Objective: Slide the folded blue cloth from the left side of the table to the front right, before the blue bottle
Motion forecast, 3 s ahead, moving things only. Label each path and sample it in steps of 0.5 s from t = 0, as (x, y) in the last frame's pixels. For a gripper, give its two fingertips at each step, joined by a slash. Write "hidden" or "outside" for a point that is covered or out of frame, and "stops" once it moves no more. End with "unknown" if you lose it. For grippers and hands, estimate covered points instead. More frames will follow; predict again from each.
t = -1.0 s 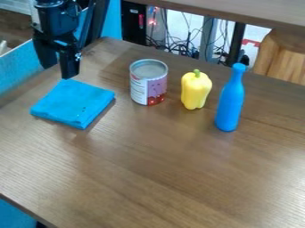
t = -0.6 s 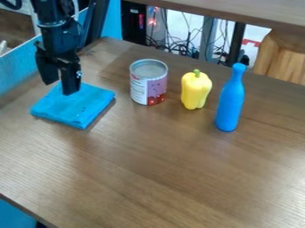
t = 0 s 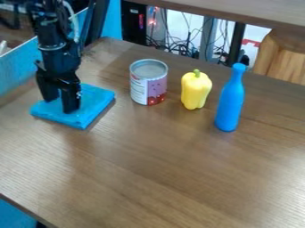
folded blue cloth: (73, 103) (108, 122) (142, 140) (177, 159) (220, 187) (251, 202) (246, 211)
black robot gripper: (51, 100)/(71, 112) (85, 116)/(106, 132) (119, 132)/(141, 151) (153, 148)/(176, 171) (192, 171)/(217, 201) (225, 182)/(249, 216) (217, 190)/(242, 225)

